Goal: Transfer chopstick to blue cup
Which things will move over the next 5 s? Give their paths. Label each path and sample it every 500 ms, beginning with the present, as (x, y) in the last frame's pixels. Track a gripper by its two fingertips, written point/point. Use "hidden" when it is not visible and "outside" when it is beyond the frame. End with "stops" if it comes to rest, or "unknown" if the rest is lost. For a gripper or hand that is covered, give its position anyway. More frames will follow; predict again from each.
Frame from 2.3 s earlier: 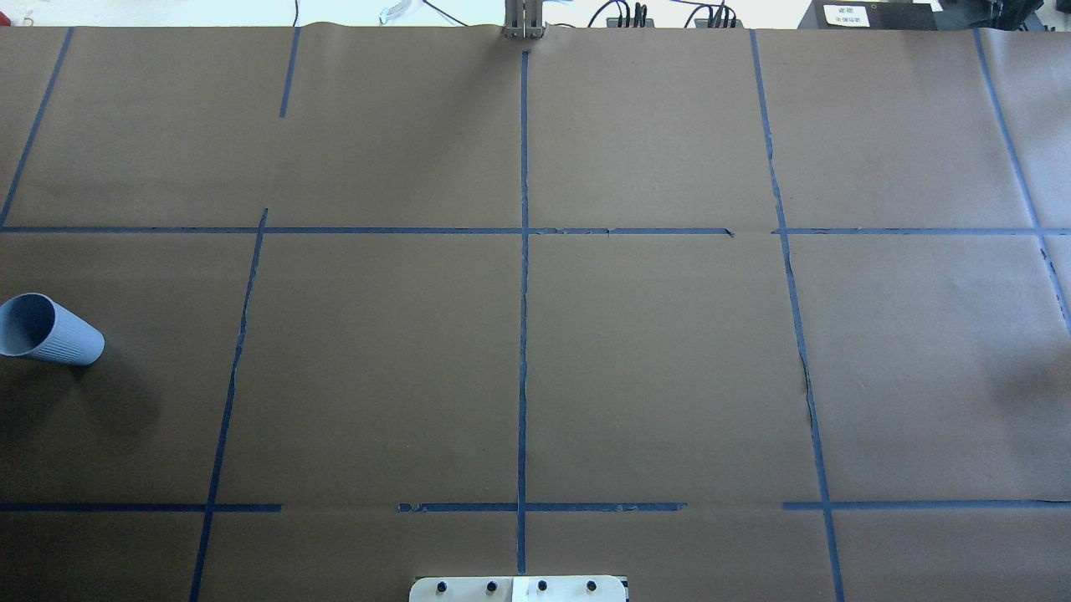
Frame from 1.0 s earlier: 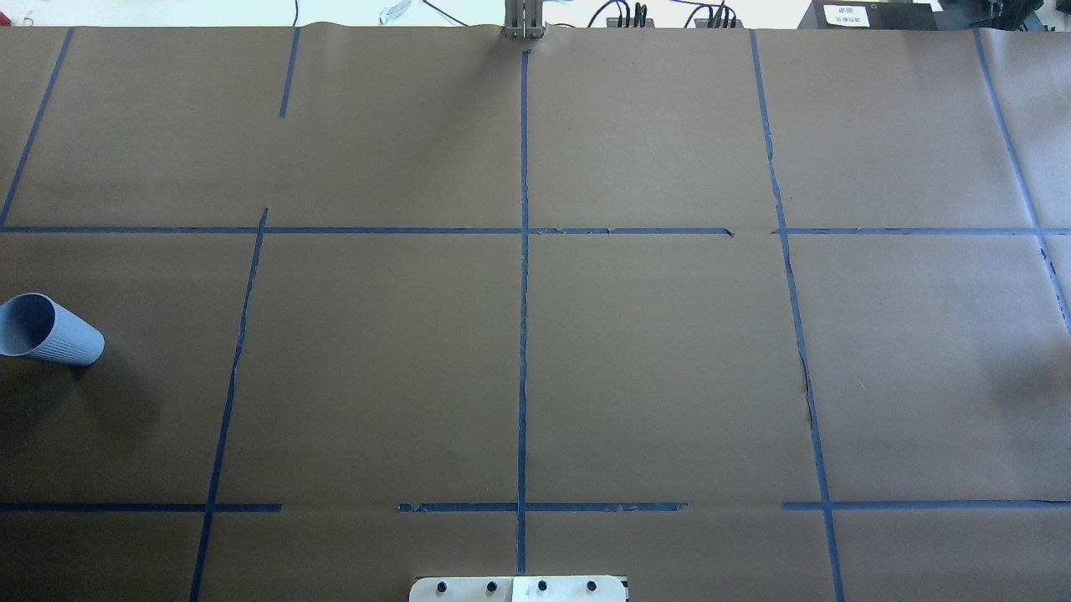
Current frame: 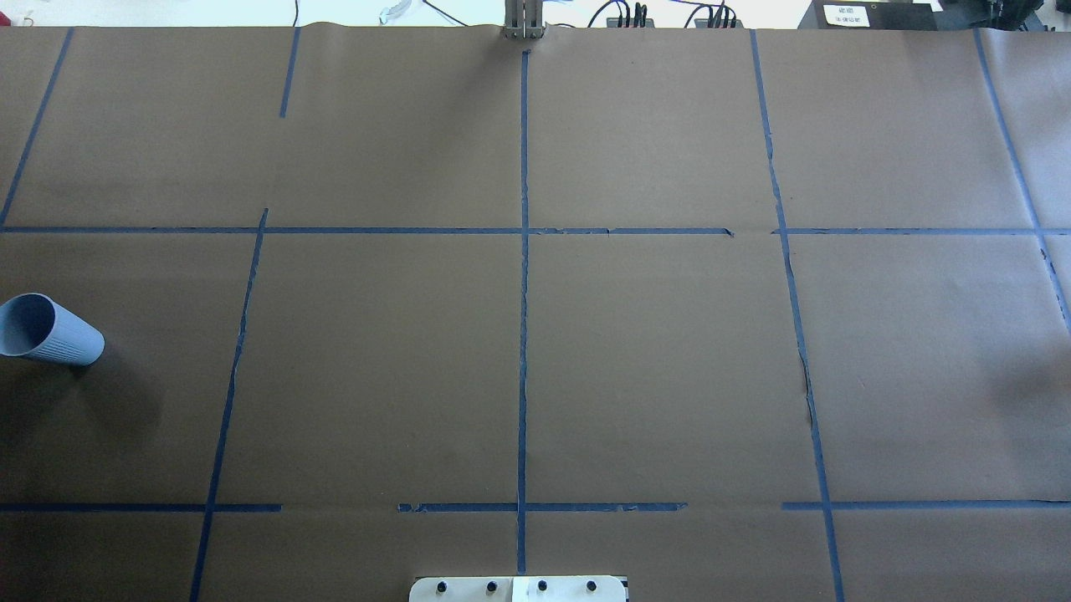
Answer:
blue cup: (52, 329) (52, 329) (52, 329) (53, 329) (75, 311) (153, 273) (298, 292) (443, 310) (530, 323) stops
robot's left gripper: outside outside outside outside/(8, 328) outside/(4, 327) (109, 266)/(112, 266) (372, 293)/(375, 292) (483, 323)/(486, 322) (492, 343)/(495, 342) stops

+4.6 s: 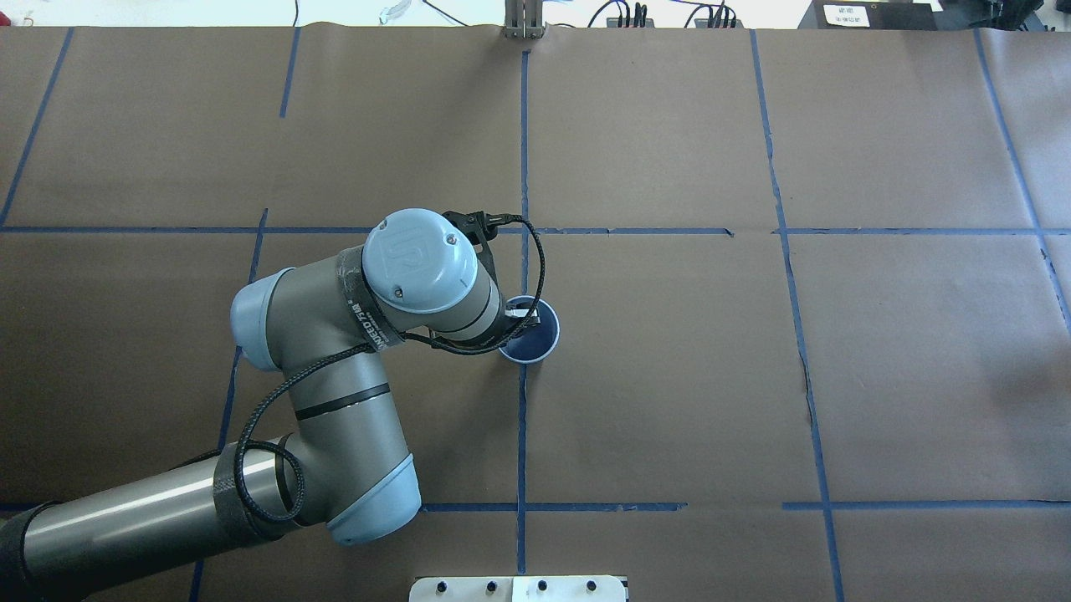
robot's left gripper: (490, 347)/(494, 346) (488, 347)/(494, 346) (463, 344)/(506, 334) (390, 319)/(464, 300) (285, 310)/(365, 295) (250, 301)/(332, 287) (249, 300)/(330, 285) (249, 300)/(330, 283) (248, 301)/(330, 282) (250, 304)/(331, 284) (253, 308)/(334, 288)

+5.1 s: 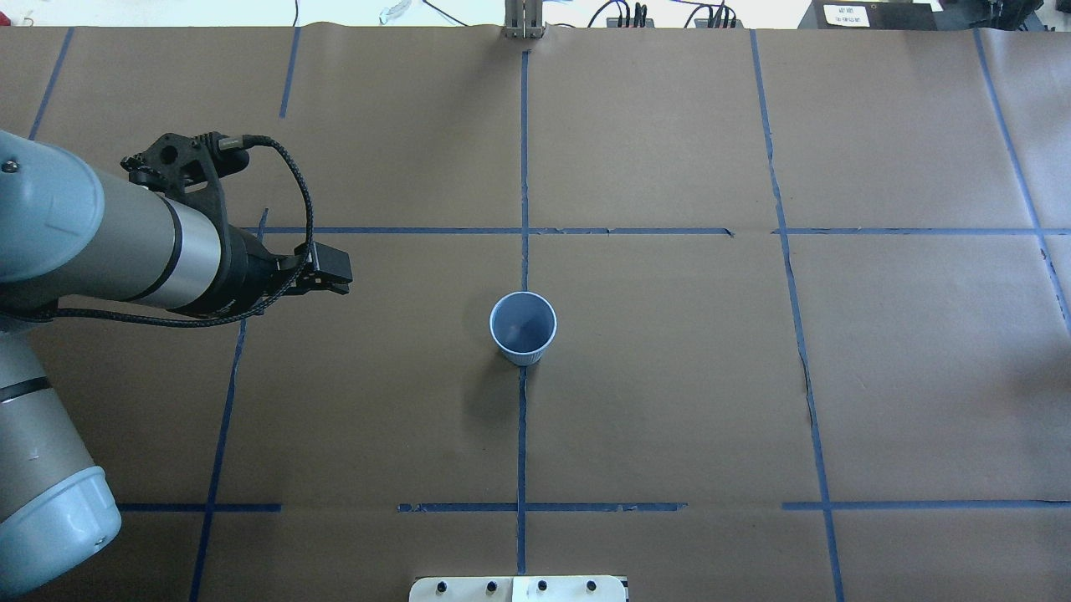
pink chopstick: hidden hidden hidden (944, 171) (808, 212) (630, 268) (565, 288) (548, 301) (547, 316) (554, 304) (554, 304)
robot's left gripper: (254, 308)/(335, 288) (261, 307)/(341, 287) (261, 307)/(341, 287) (257, 307)/(337, 287) (253, 301)/(333, 282) (252, 301)/(332, 282) (253, 301)/(333, 282) (254, 302)/(334, 283) (254, 303)/(334, 284) (210, 294)/(291, 287) (36, 242)/(117, 252)
robot's right gripper: outside outside outside outside (815, 197)/(822, 203) (640, 262)/(647, 267) (580, 275)/(587, 280) (538, 295)/(544, 300) (501, 274)/(540, 303) (653, 207)/(712, 262) (880, 231)/(941, 266)

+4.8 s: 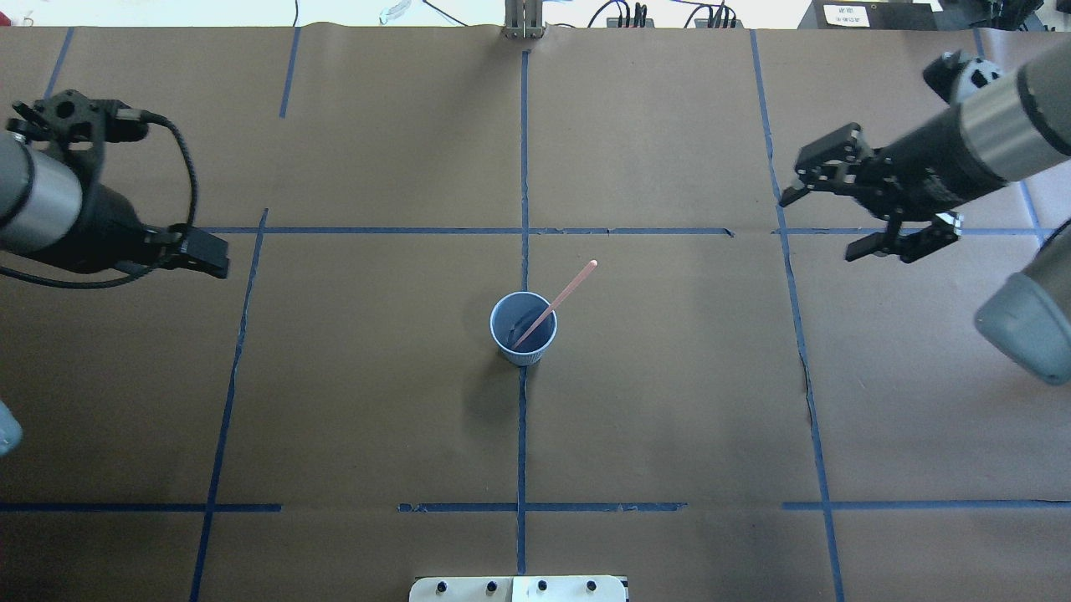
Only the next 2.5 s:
robot's left gripper: (124, 268)/(206, 271) outside outside outside outside outside
robot's right gripper: (779, 207)/(838, 256) (1012, 252)/outside outside outside outside outside

